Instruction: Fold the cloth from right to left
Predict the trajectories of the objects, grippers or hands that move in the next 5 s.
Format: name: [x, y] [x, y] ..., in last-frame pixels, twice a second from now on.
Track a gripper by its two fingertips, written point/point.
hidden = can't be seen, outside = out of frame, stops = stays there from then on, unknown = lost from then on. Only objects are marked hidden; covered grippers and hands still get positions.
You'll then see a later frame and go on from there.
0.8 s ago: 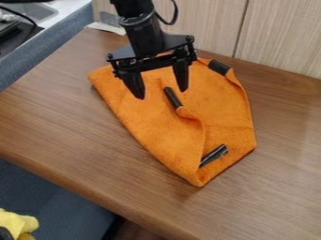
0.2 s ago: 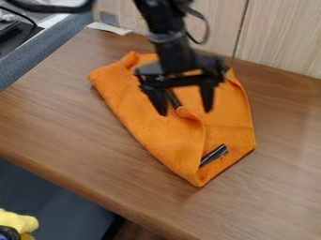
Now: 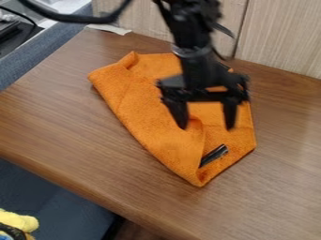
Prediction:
orange cloth: [180, 111] [180, 111] [180, 111] [180, 111] [180, 110] [179, 98] [170, 84] [160, 86] [155, 86] [153, 86] [152, 90]
black robot gripper: [184, 129]/[230, 130] [193, 147]/[237, 157] [198, 158]/[235, 173] [198, 159]/[222, 169] [198, 160]/[208, 166] [206, 124]/[216, 129] [196, 78]/[205, 81] [150, 86]/[158, 88] [135, 97]/[143, 97] [132, 100]/[147, 99] [122, 103]/[154, 103]

